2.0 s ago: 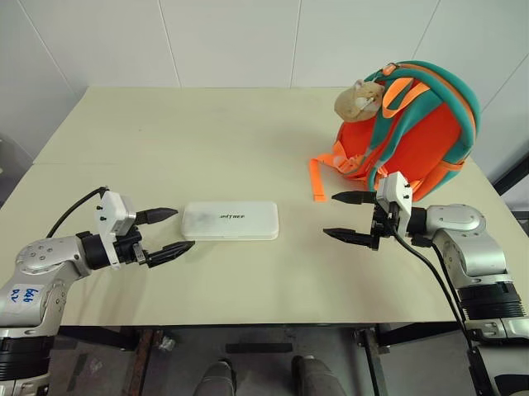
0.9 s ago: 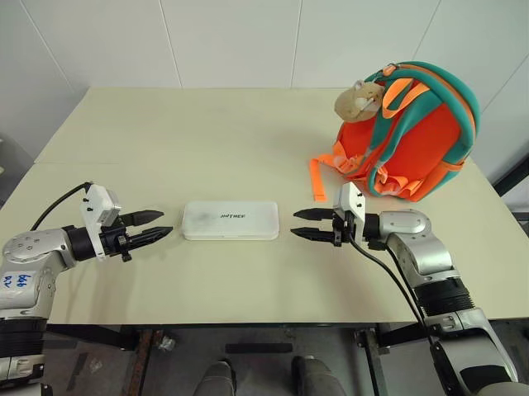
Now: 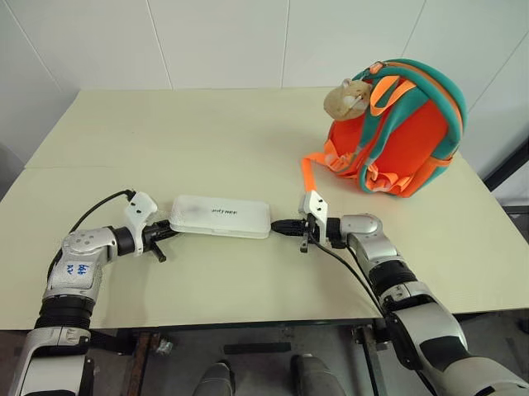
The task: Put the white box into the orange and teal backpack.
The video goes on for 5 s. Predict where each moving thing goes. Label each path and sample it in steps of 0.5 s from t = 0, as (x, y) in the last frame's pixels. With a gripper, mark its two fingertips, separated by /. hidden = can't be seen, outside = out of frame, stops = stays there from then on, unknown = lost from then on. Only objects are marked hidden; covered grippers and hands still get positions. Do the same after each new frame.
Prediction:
white plastic box: (221, 217) (222, 226) (232, 231) (245, 238) (259, 244) (269, 247) (269, 246) (272, 247) (272, 247) (272, 247) (259, 245)
left gripper: (181, 224)/(183, 229) (164, 233)/(166, 236) (173, 236)/(175, 239) (190, 240)/(192, 244) (207, 243)/(209, 248) (216, 255)/(218, 260) (214, 247)/(218, 256) (209, 247)/(217, 262) (201, 251)/(211, 261) (228, 247)/(220, 253) (242, 248)/(233, 254)
right gripper: (270, 224)/(269, 228) (274, 229)/(274, 232) (284, 236)/(284, 238) (298, 244)/(298, 247) (311, 252)/(311, 255) (320, 247)/(320, 251) (322, 249)/(321, 255) (328, 246)/(327, 264) (334, 246)/(335, 278) (324, 250)/(324, 280) (308, 245)/(309, 277)

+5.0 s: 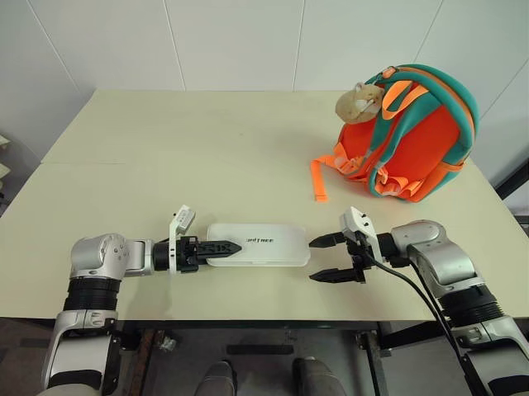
white plastic box: (259, 245) (261, 243) (265, 243) (259, 235) (237, 217) (221, 211) (199, 207) (177, 203) (184, 197) (198, 189) (212, 182)
orange and teal backpack: (408, 132) (408, 132) (408, 132) (408, 132) (408, 132) (385, 143) (347, 162) (308, 181) (313, 185) (315, 187) (317, 189)
beige plush hamster keychain: (358, 102) (358, 102) (358, 102) (358, 102) (358, 102) (337, 123) (302, 159) (268, 194) (270, 196) (264, 196) (260, 196)
left gripper: (242, 248)/(233, 254) (246, 236)/(236, 246) (247, 242)/(240, 248) (240, 239)/(234, 243) (219, 225)/(215, 230) (204, 222)/(200, 227) (183, 220)/(181, 225) (163, 217)/(161, 224) (168, 207)/(169, 218) (179, 194)/(182, 211) (190, 181)/(195, 204)
right gripper: (308, 245)/(309, 277) (316, 252)/(317, 284) (323, 252)/(322, 284) (342, 219)/(336, 248) (388, 140)/(370, 158) (367, 141)/(351, 157) (337, 169)/(326, 185) (308, 198)/(301, 214) (309, 206)/(303, 221) (305, 212)/(298, 226) (302, 218)/(295, 231)

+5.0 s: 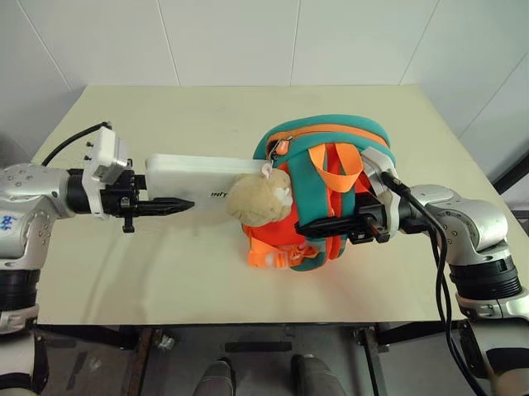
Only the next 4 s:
white plastic box: (212, 182) (285, 173) (306, 175) hidden hidden hidden hidden hidden hidden
beige plush hamster keychain: (260, 196) (258, 192) (247, 187) (231, 176) (224, 155) (213, 153) (202, 191) (214, 223) (214, 231)
left gripper: (190, 181)/(195, 204) (264, 174)/(268, 195) (272, 174)/(275, 202) (250, 166)/(252, 206) (236, 151)/(244, 189) (222, 153)/(233, 181) (206, 194)/(209, 211) (211, 226)/(216, 246) (211, 234)/(220, 258)
right gripper: (302, 218)/(295, 231) (299, 216)/(292, 229) (297, 216)/(291, 229) (296, 214)/(290, 227) (296, 213)/(289, 226) (296, 215)/(289, 229) (296, 215)/(289, 229) (306, 211)/(296, 227) (321, 205)/(306, 226)

